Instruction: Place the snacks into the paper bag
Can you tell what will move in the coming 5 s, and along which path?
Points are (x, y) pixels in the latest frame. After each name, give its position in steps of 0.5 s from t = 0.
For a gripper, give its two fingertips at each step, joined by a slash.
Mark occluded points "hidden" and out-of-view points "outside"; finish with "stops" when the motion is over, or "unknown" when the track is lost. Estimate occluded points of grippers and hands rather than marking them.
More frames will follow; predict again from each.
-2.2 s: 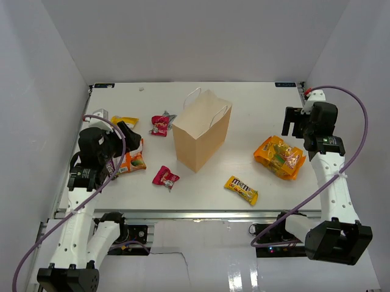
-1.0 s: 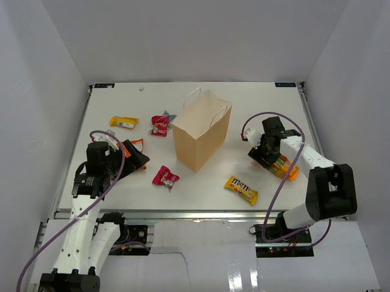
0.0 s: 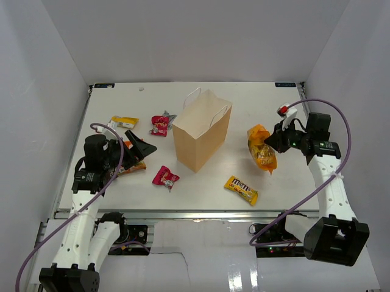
large yellow-orange snack bag: (261, 148) (255, 110) (232, 82) (207, 89) (204, 104) (196, 120) (191, 124) stops
crumpled red snack packet: (166, 178) (166, 178) (166, 178) (166, 178) (166, 178) (166, 178) (166, 178) (166, 178) (165, 179) (153, 147) (161, 110)
brown paper bag: (201, 130) (201, 130) (201, 130) (201, 130) (201, 130) (197, 127) (193, 126) stops
robot's left gripper: (143, 156)/(156, 147) (143, 156)/(155, 148) (143, 158)/(155, 149) (142, 159)/(154, 151) (143, 159)/(154, 151) (143, 160)/(155, 151) (144, 182)/(155, 167) (154, 191)/(164, 176) (160, 181)/(162, 178) (149, 151)/(150, 149) (160, 99)/(162, 98)
robot's right gripper: (265, 140)/(265, 140) (268, 99)/(268, 99) (229, 56)/(230, 56) (200, 68)/(201, 68) (200, 90)/(200, 90) (198, 88)/(208, 82) (209, 125)/(220, 101) (242, 162)/(254, 146) (243, 163)/(256, 147) (243, 178)/(250, 160) (245, 185)/(251, 167)

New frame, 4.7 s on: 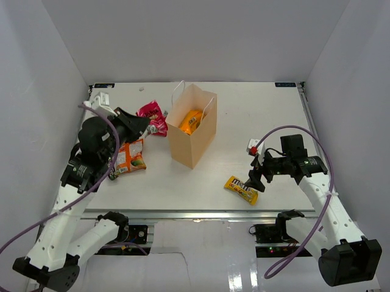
crumpled red snack packet: (152, 117) (167, 105) hidden hidden hidden hidden hidden hidden hidden hidden hidden
yellow M&M's packet: (241, 190) (241, 190) (241, 190) (241, 190) (241, 186) (225, 125) (199, 92) (189, 103) hidden hidden hidden
robot's left gripper: (147, 119)/(149, 118) (166, 102)/(168, 101) (169, 104)/(181, 100) (153, 108)/(171, 105) (135, 155)/(152, 147) (137, 166)/(152, 156) (138, 170)/(152, 159) (140, 175)/(153, 162) (136, 180)/(147, 163) (128, 169)/(135, 150) (131, 170)/(135, 158)
robot's right gripper: (244, 184)/(250, 165) (245, 185)/(251, 168) (243, 186)/(249, 169) (241, 196)/(246, 180) (240, 188)/(241, 184) (224, 131)/(225, 128) (188, 78)/(191, 75) (185, 95)/(192, 86) (200, 91)/(213, 72) (241, 121)/(253, 106) (249, 126)/(262, 112)

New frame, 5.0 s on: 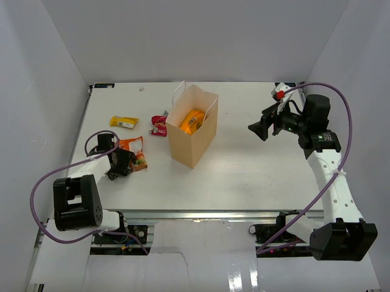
orange snack pouch with white label: (132, 155) (129, 152) (130, 137) (138, 136) (145, 155) (145, 156) (145, 155) (143, 142) (145, 102) (164, 82) (185, 103)
robot's left gripper: (131, 170)/(135, 159) (130, 162)/(131, 160) (129, 142)/(130, 140) (125, 100)/(125, 100) (122, 111)/(133, 104) (127, 156)/(141, 145) (137, 157)/(144, 153) (140, 145)/(140, 145) (134, 101)/(135, 100) (168, 82)/(169, 82) (176, 93)/(180, 93)
robot's right gripper: (249, 126)/(262, 112) (252, 126)/(265, 112) (253, 126)/(267, 113) (254, 126)/(268, 113) (255, 126)/(269, 113) (255, 130)/(269, 117) (257, 132)/(271, 120) stops

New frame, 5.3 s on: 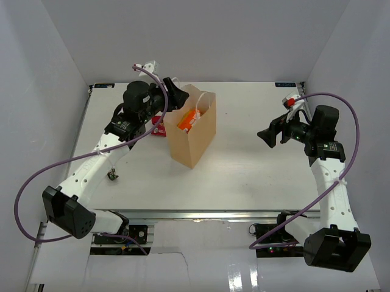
orange snack pouch with white label: (191, 122) (200, 128) stops
yellow snack bar with barcode: hidden (124, 122) (124, 122) (124, 122) (125, 122) (127, 121) (135, 118) (145, 126) (146, 131) (152, 124) (170, 111)
robot's left gripper: (176, 94)/(187, 93) (130, 101)/(146, 90) (127, 140)/(131, 124) (126, 129)/(128, 114) (125, 128)/(126, 120) (131, 127)/(131, 124) (136, 122)/(137, 121) (147, 131)/(148, 132) (149, 137)/(150, 138) (146, 136)/(151, 138) (128, 132)/(143, 131)
robot's right gripper: (258, 133)/(272, 121) (256, 137)/(270, 127) (257, 140)/(272, 131) (260, 137)/(276, 128) (254, 98)/(269, 81) (203, 89)/(213, 67) (149, 112)/(159, 96) (138, 126)/(149, 114) (139, 128)/(144, 122) (140, 127)/(142, 124) (168, 90)/(171, 87)

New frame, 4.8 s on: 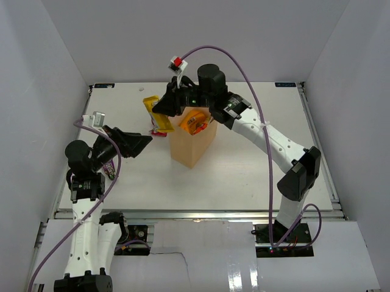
yellow snack bar with barcode: (158, 114) (185, 107) (194, 115) (195, 127) stops
purple M&M's packet: (109, 169) (109, 169) (109, 169) (110, 168) (121, 155) (139, 127) (145, 127) (146, 130) (150, 126) (177, 97) (189, 114)
robot's left gripper: (140, 134)/(151, 136) (113, 149)/(129, 138) (99, 171)/(115, 156) (105, 182)/(115, 174) (125, 162)/(126, 162) (145, 134)/(146, 134) (150, 135)/(152, 135) (151, 137)/(153, 138) (149, 135)/(155, 138) (140, 124)/(151, 126) (141, 123)/(153, 115)
robot's right gripper: (153, 109)/(155, 106) (184, 87)/(187, 83) (185, 100)/(198, 83) (187, 104)/(197, 85) (183, 116)/(189, 99) (153, 130)/(161, 122) (139, 118)/(152, 113) (140, 123)/(144, 121) (143, 119)/(143, 118) (173, 83)/(173, 83) (188, 91)/(193, 84)

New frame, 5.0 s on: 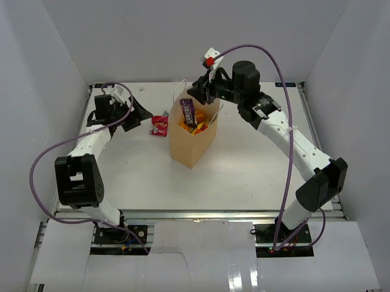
purple M&M's packet: (188, 113) (197, 120) (197, 120) (197, 120) (197, 120) (197, 120) hidden hidden hidden (197, 120) (197, 120)
flat red snack packet: (160, 125) (160, 125) (161, 125) (163, 128) (163, 132) (160, 144) (153, 137) (154, 137) (157, 138) (162, 123) (177, 101)
robot's left gripper: (140, 123)/(152, 115) (152, 125)/(162, 120) (155, 127)/(162, 125) (154, 130)/(164, 127) (160, 133)/(162, 132) (155, 143)/(155, 143) (145, 137)/(146, 136) (149, 135)/(150, 135) (152, 134)/(153, 135) (146, 127)/(156, 128) (137, 114)/(152, 109)
robot's right gripper: (187, 91)/(192, 84) (189, 91)/(195, 83) (191, 89)/(197, 82) (190, 90)/(196, 83) (191, 92)/(197, 85) (185, 109)/(188, 97) (163, 137)/(165, 120) (153, 132)/(163, 115) (154, 133)/(158, 126) (156, 124)/(157, 124) (179, 89)/(179, 89)

